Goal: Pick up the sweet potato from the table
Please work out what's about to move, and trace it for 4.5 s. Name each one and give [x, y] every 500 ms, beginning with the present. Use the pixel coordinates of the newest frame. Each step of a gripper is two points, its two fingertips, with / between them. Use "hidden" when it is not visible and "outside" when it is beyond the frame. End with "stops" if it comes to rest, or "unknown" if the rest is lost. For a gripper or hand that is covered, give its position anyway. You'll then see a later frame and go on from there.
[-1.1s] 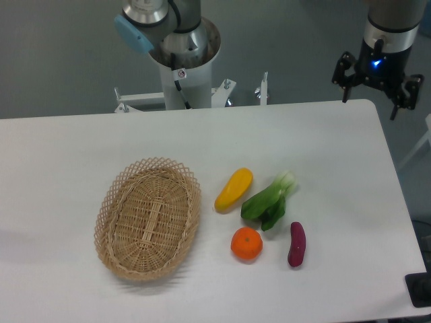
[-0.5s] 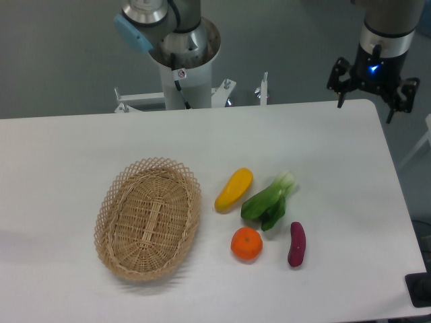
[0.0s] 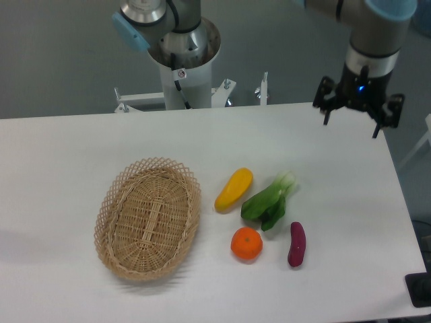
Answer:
purple sweet potato: [297, 244] [297, 244] [297, 244] [297, 244] [297, 244] [301, 246] [305, 234] [309, 207] [312, 181] [314, 174]
gripper: [373, 133]/[328, 121] [352, 176]/[308, 170] [334, 231]/[293, 227] [326, 250]/[288, 245] [319, 253]/[282, 248] [308, 256]/[297, 254] [312, 254]/[303, 252] [314, 213]/[303, 209] [319, 186]/[309, 181] [321, 185]/[310, 181]

